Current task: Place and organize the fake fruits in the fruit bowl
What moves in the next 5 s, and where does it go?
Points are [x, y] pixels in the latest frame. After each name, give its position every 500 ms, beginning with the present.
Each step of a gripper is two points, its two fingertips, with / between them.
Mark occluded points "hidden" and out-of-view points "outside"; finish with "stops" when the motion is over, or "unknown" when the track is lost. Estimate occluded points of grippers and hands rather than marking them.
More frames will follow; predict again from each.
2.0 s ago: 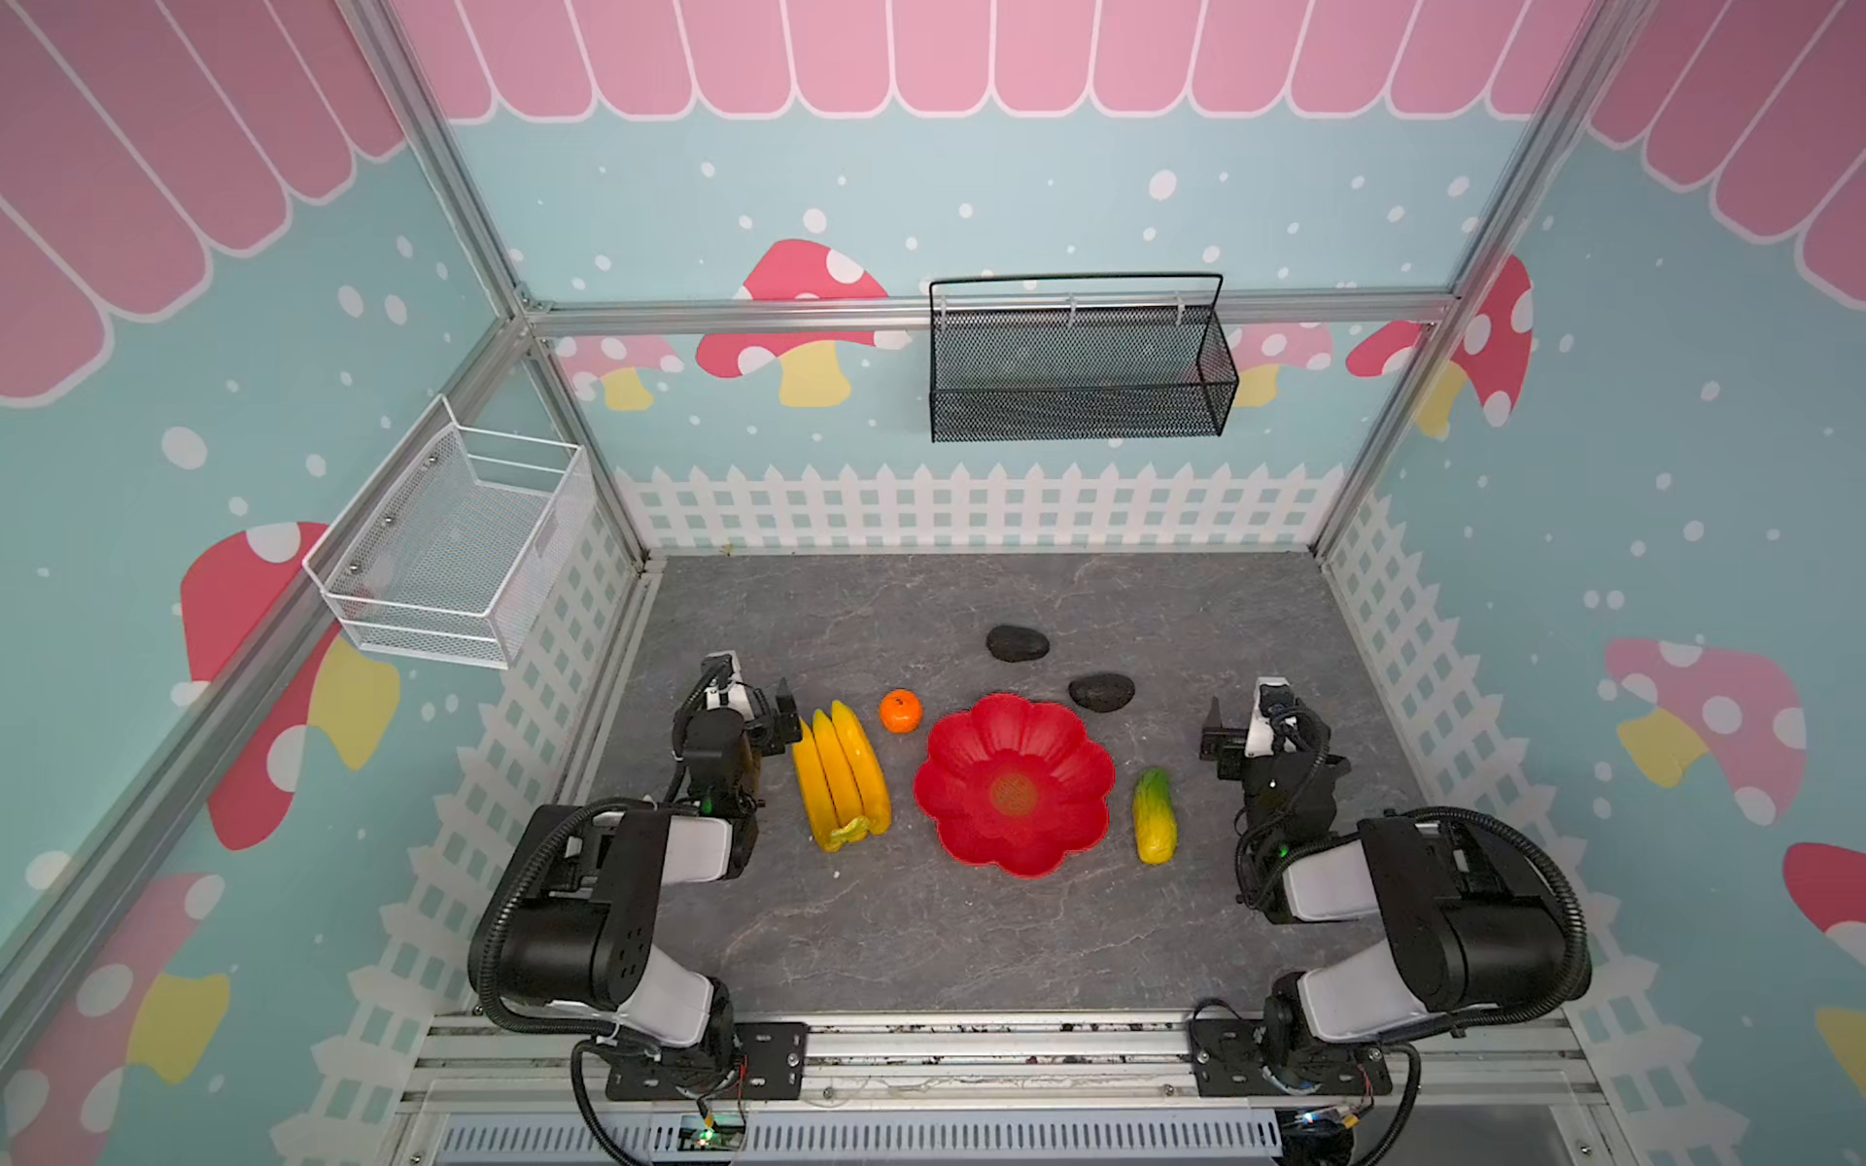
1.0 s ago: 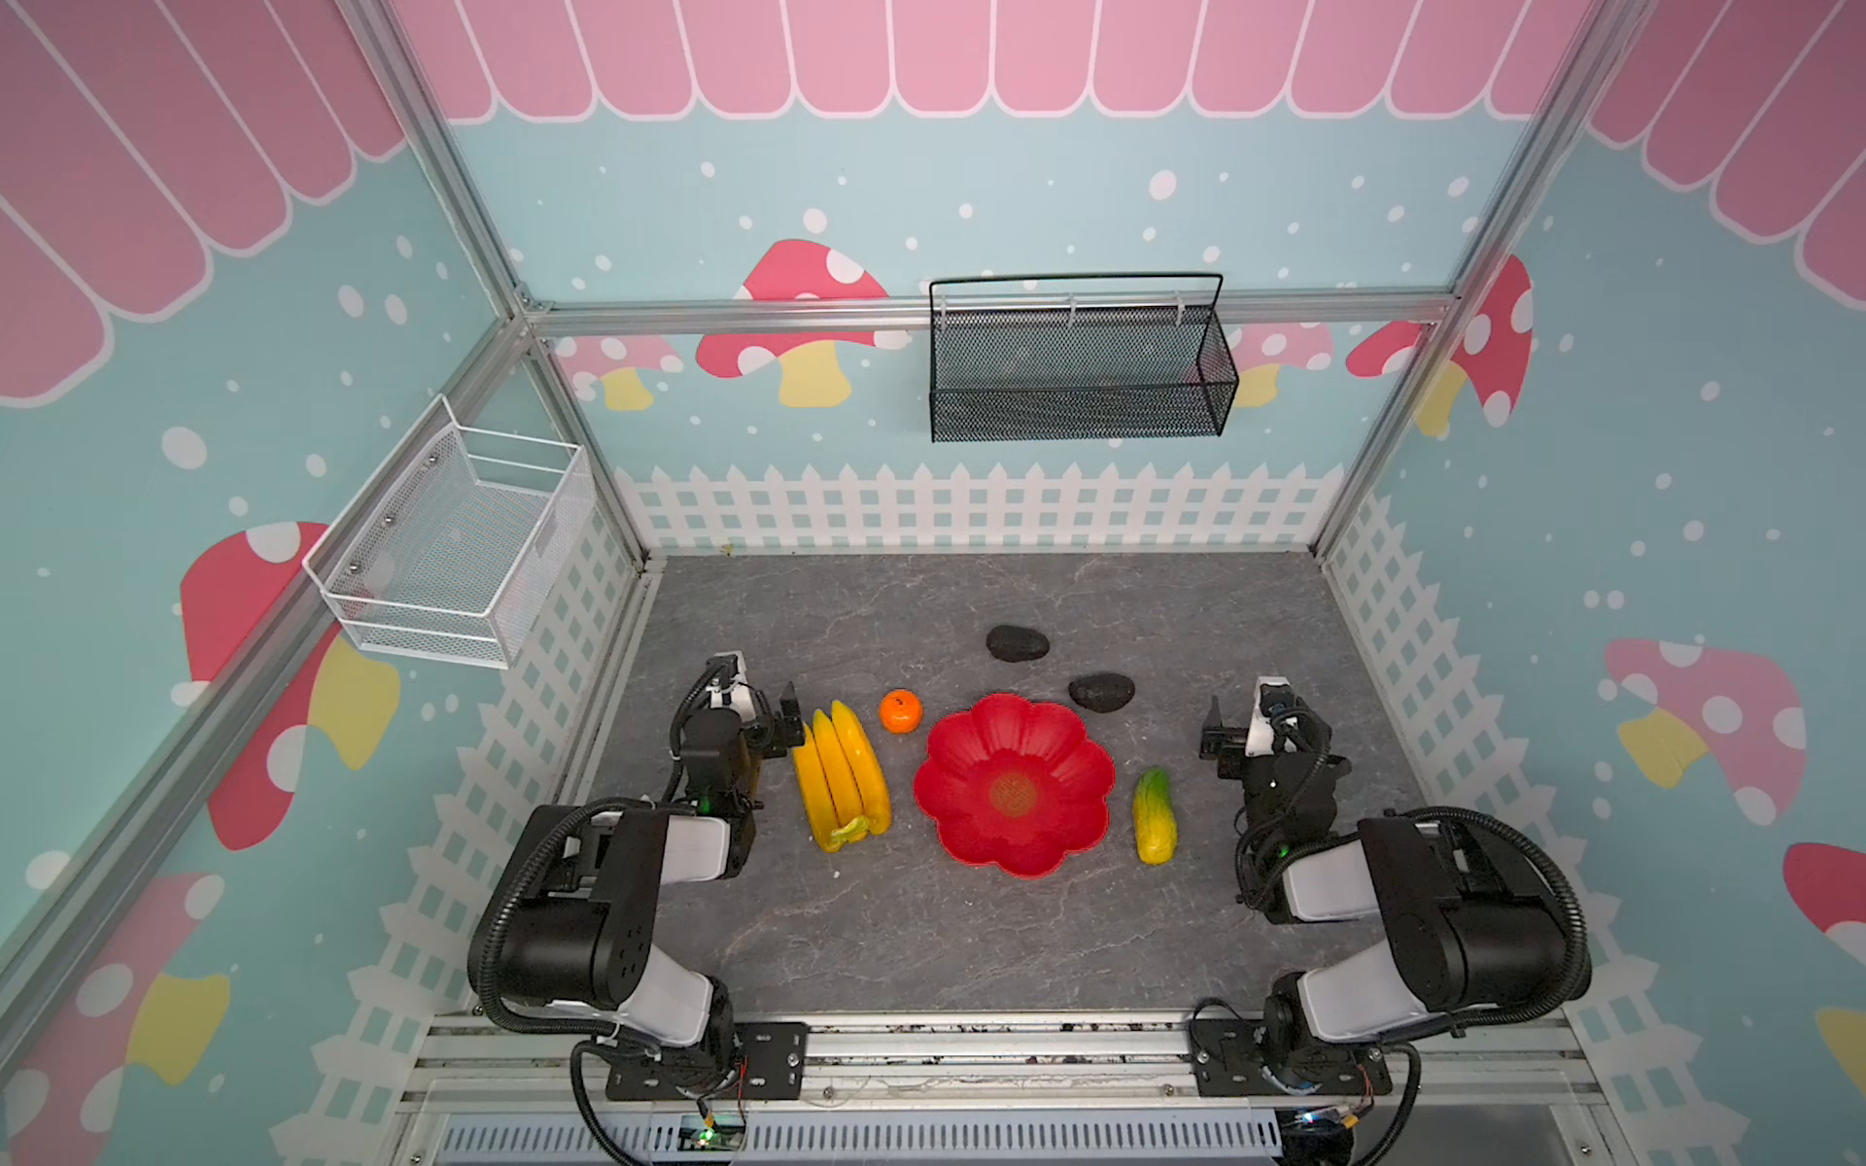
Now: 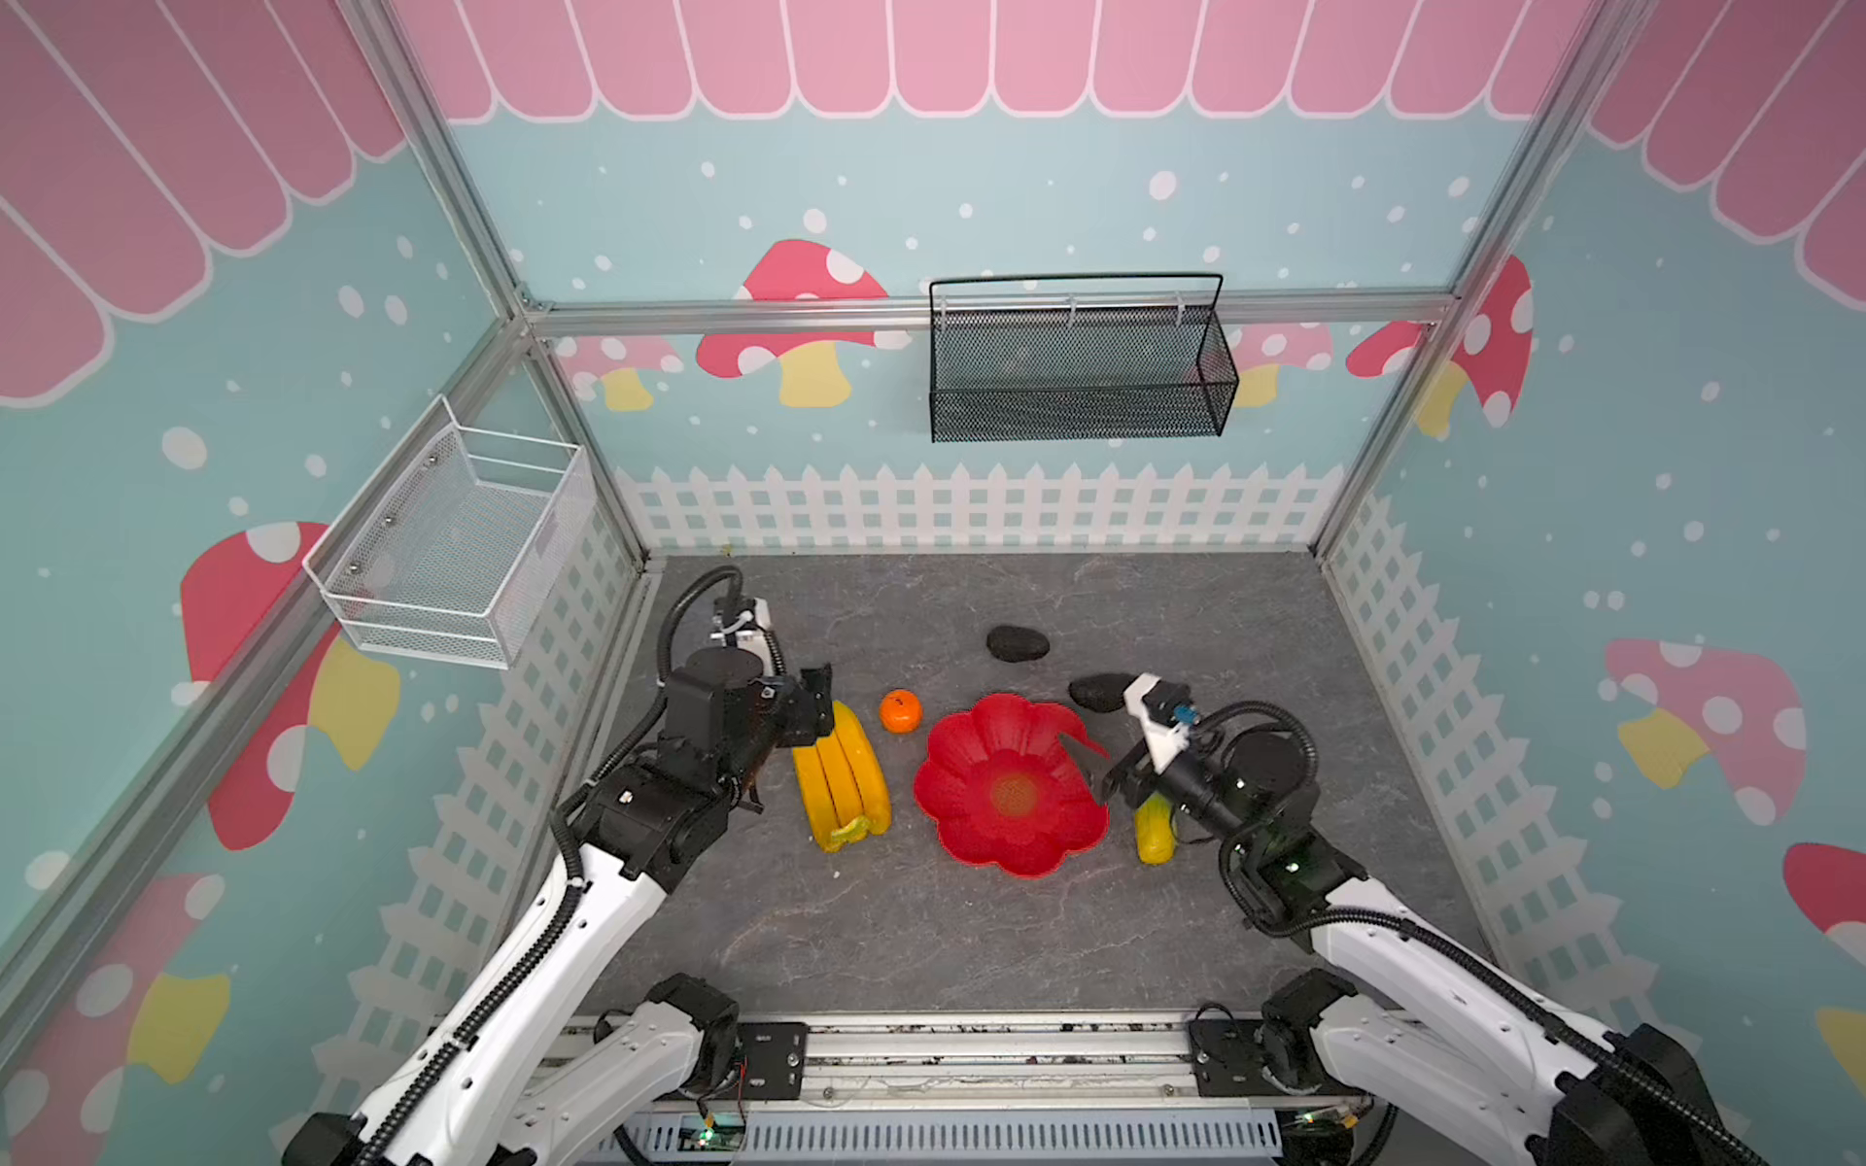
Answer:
yellow banana bunch: [840, 775] [840, 775] [834, 775] [822, 779] [833, 776] [941, 762] [1008, 791] stops
robot's left gripper: [764, 676]/[829, 674] [822, 810]/[881, 837] [834, 821]/[874, 843] [849, 832]/[858, 837] [856, 816]/[858, 816] [1008, 778]/[1010, 779] [1046, 820]/[1048, 821] [1043, 814]/[1064, 827] [1035, 726]/[1071, 750] [1081, 657]/[1118, 700] [1089, 656]/[1122, 698]
robot's right gripper: [1059, 737]/[1112, 687] [1001, 870]/[1021, 791] [1003, 864]/[1025, 785] [1002, 861]/[1026, 783] [1011, 830]/[1049, 760] [1113, 734]/[1180, 711] [1136, 728]/[1207, 714] [1141, 729]/[1212, 719] [1149, 729]/[1219, 724] [1148, 738]/[1201, 734] [1142, 737]/[1191, 730]

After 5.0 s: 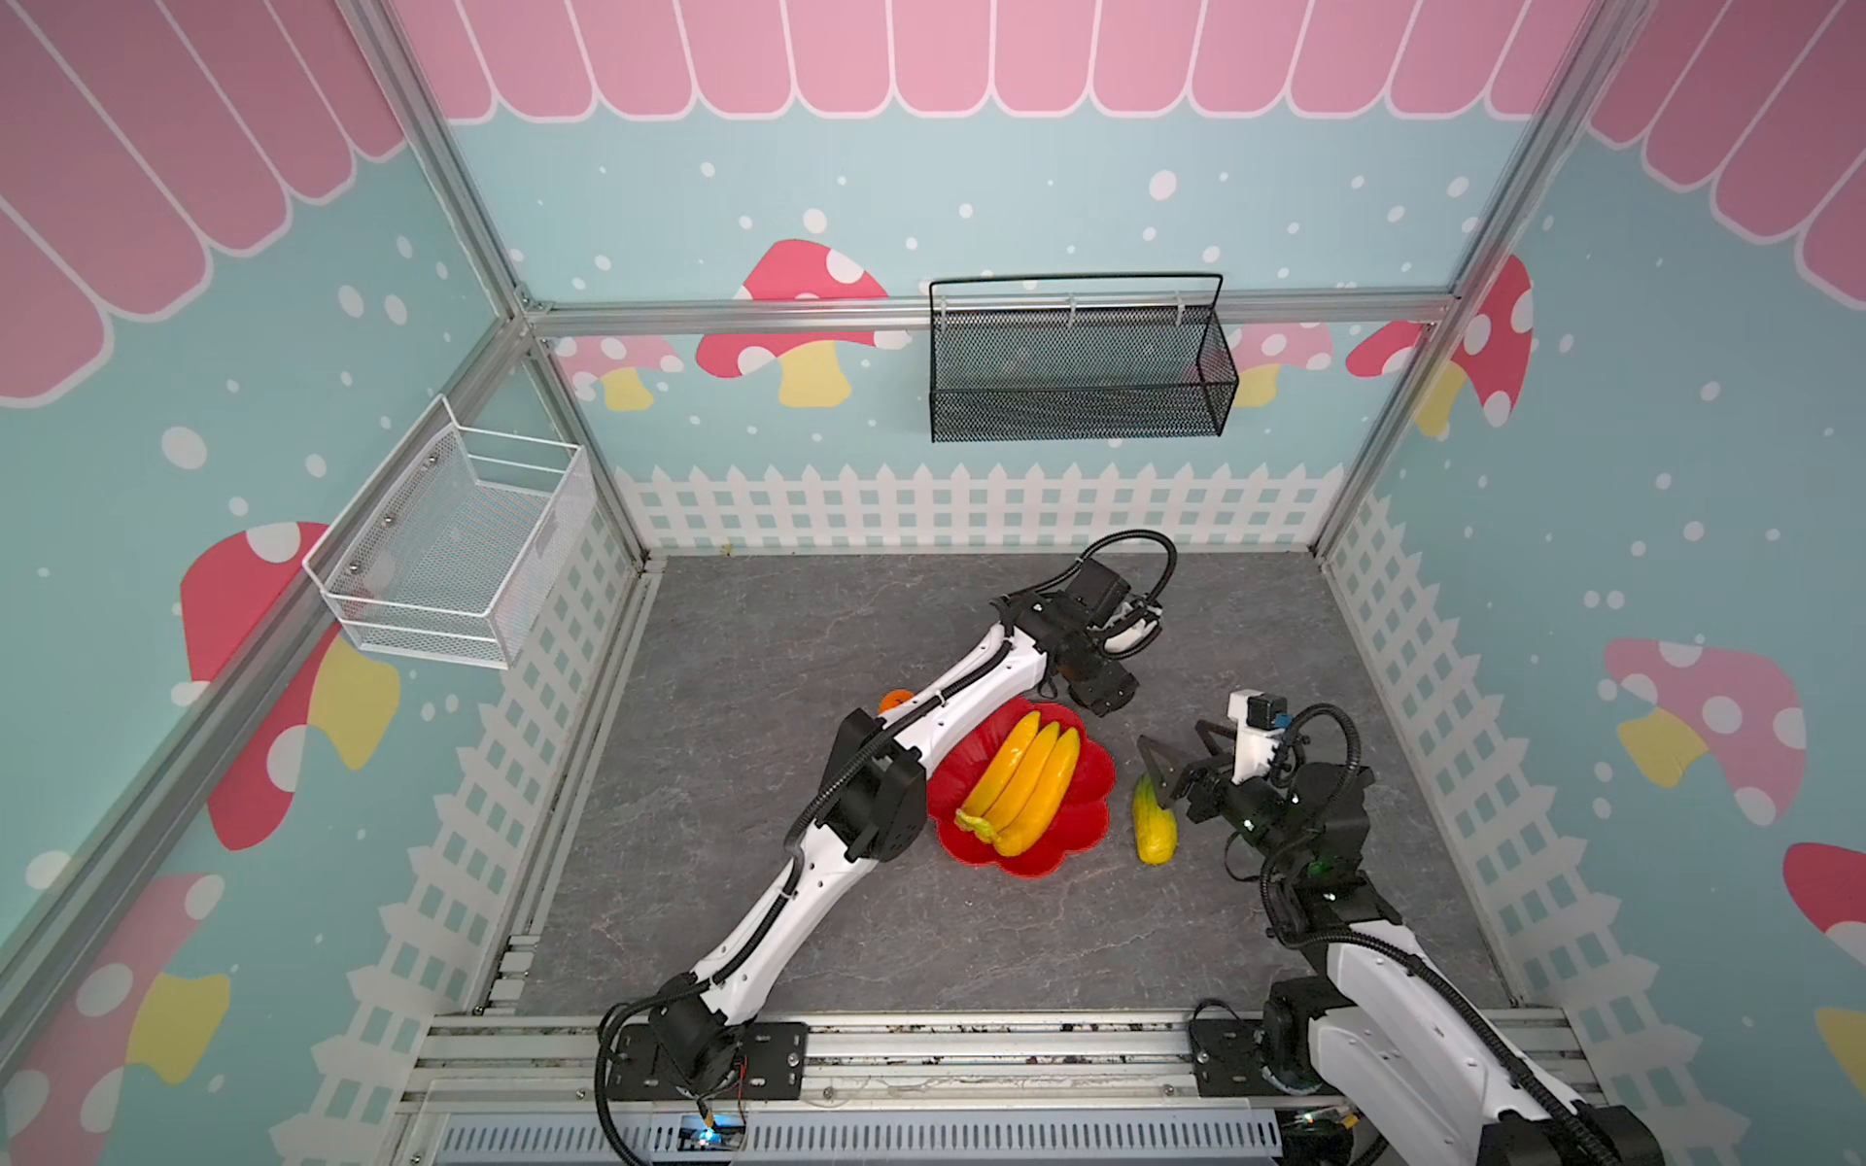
dark avocado: [1099, 691] [1098, 689] [1082, 676] [997, 676] [972, 722] [984, 739] stops
robot's left gripper: [1089, 656]/[1122, 698] [1089, 672]/[1117, 702] [1096, 656]/[1116, 673] [999, 655]/[1025, 667] [965, 716]/[991, 726] [975, 731]/[1004, 743] [993, 656]/[1033, 675] [993, 633]/[1027, 662] [999, 627]/[1033, 661] [1011, 643]/[1030, 660] [1003, 650]/[1021, 663]
robot's right gripper: [1142, 737]/[1191, 730] [1142, 737]/[1191, 730] [1143, 736]/[1192, 730] [1121, 752]/[1163, 734] [1112, 759]/[1153, 737] stops

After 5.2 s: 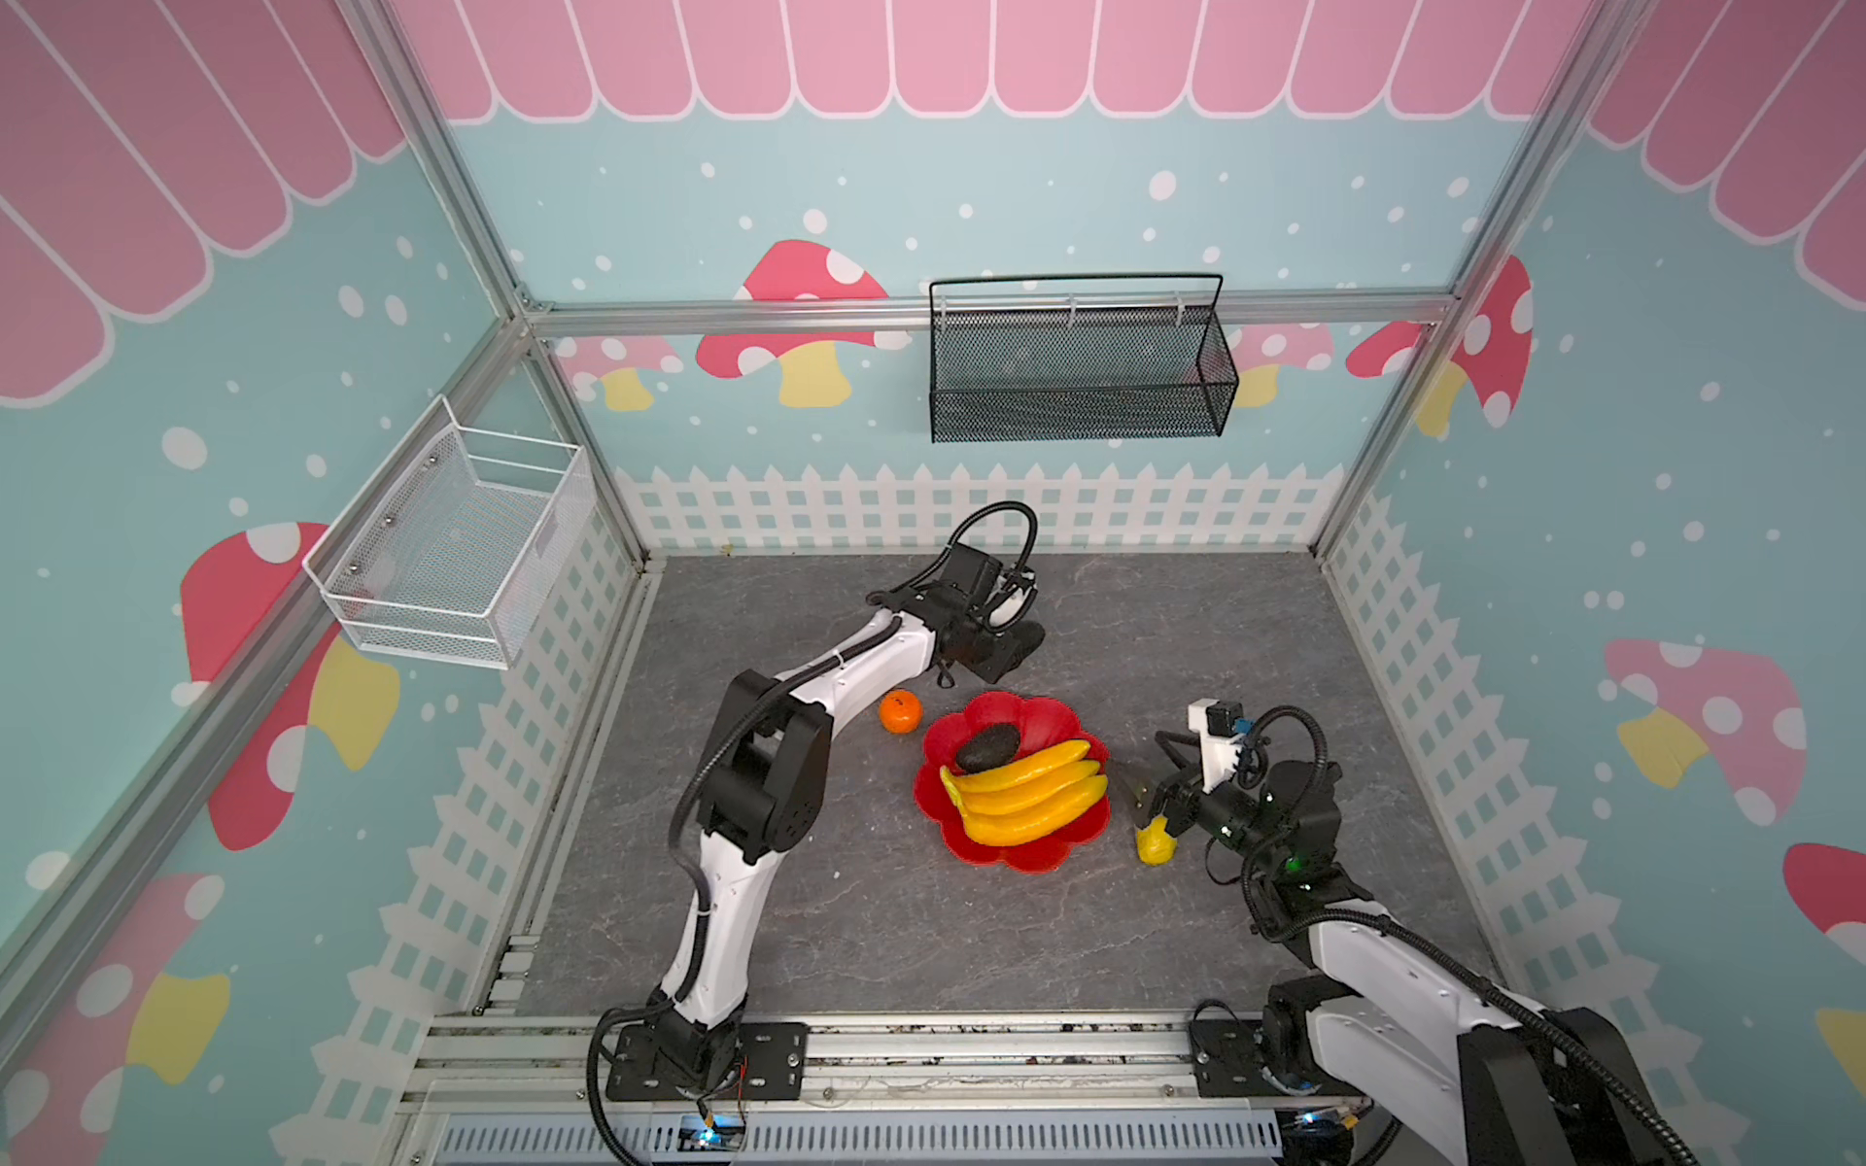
dark avocado: [1015, 638] [1056, 693] [1047, 720] [1040, 735] stops
green and yellow mango: [1155, 816] [1155, 816] [1155, 816] [1155, 816] [1155, 816] [1159, 802] [1135, 748] [1031, 674] [990, 687] [985, 702] [987, 709]
robot's left gripper: [995, 647]/[1014, 660] [1036, 696]/[1053, 714] [1025, 721]/[1042, 738] [1007, 713]/[1040, 749] [982, 720]/[1036, 772] [952, 764]/[1011, 814] [910, 740]/[980, 772] [872, 733]/[939, 734] [851, 730]/[916, 724] [845, 740]/[910, 734] [833, 736]/[898, 729]
robot's right gripper: [1109, 760]/[1151, 742] [1111, 757]/[1153, 738] [1110, 758]/[1153, 740] [1125, 740]/[1177, 736] [1139, 772]/[1194, 787] [1131, 812]/[1175, 820] [1126, 728]/[1154, 727] [1021, 704]/[1035, 678] [982, 713]/[985, 682] [989, 726]/[990, 696] [990, 731]/[994, 683]

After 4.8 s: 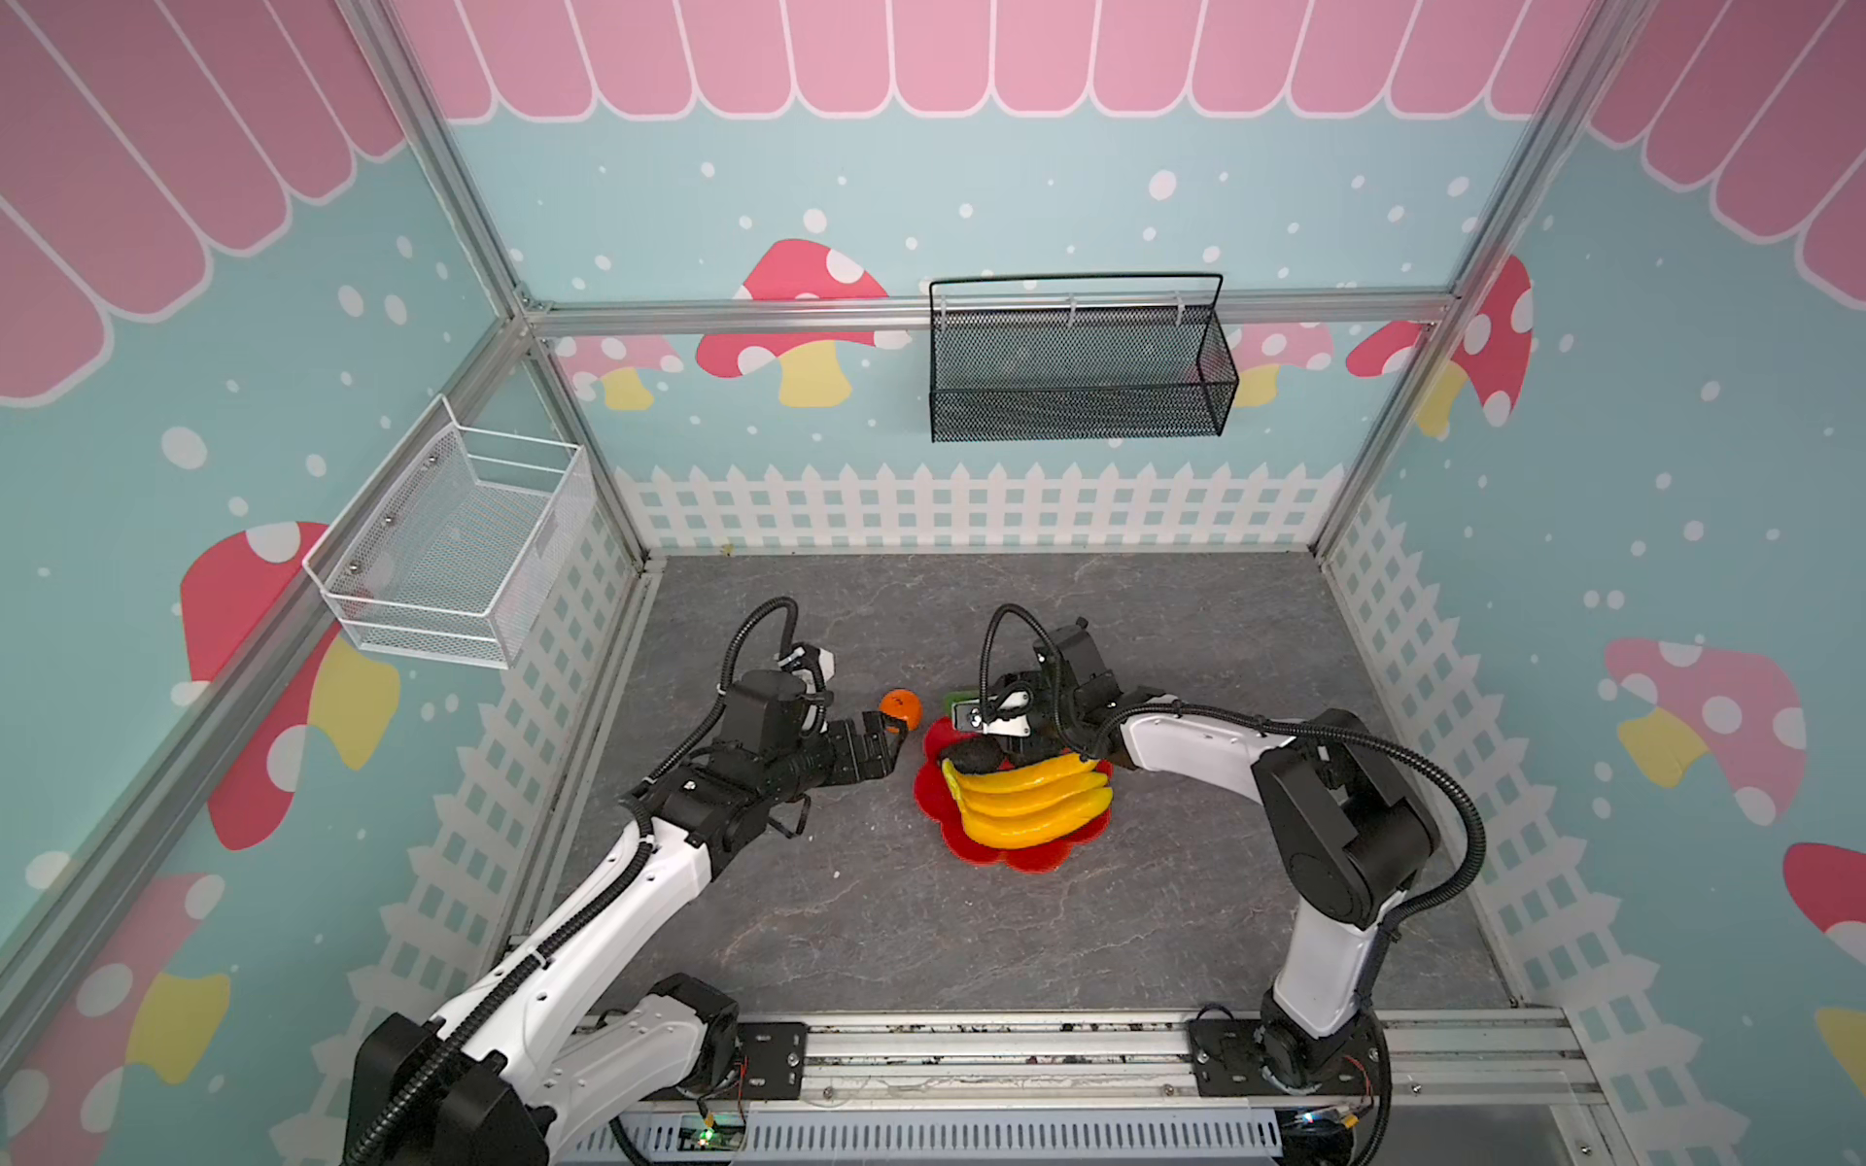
small orange: [901, 711] [901, 711] [901, 711] [901, 711] [887, 719] hidden hidden [1006, 767] stops
robot's left gripper: [838, 738]/[903, 730] [836, 730]/[899, 720] [872, 692]/[919, 683] [881, 700]/[923, 694] [873, 708]/[904, 705] [936, 711]/[970, 715] [996, 727]/[1029, 736] [992, 739]/[1033, 752] [972, 700]/[1037, 720] [690, 730]/[768, 708] [687, 732]/[757, 712]
robot's right gripper: [991, 730]/[993, 693] [994, 729]/[1001, 672] [1015, 752]/[1051, 682] [1031, 808]/[1070, 743] [1044, 799]/[1090, 738] [1046, 797]/[1092, 740] [1047, 796]/[1093, 739] [1048, 795]/[1094, 738] [1066, 774]/[1118, 727] [1197, 711]/[1266, 718] [1229, 734]/[1305, 745]

